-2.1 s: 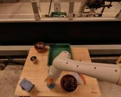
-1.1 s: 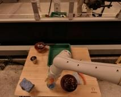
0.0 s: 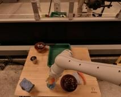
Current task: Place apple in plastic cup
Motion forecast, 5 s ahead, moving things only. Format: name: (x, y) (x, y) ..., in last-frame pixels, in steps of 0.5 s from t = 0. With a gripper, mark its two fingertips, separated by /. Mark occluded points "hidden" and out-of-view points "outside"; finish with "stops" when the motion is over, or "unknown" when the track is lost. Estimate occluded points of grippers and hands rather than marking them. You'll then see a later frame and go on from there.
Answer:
red-yellow apple: (51, 80) (51, 80) (51, 81) (51, 82) (51, 83) stops
robot's right gripper: (51, 79)/(50, 79) (51, 80)/(49, 80) (56, 80)/(44, 79) (57, 80)/(42, 79) stops

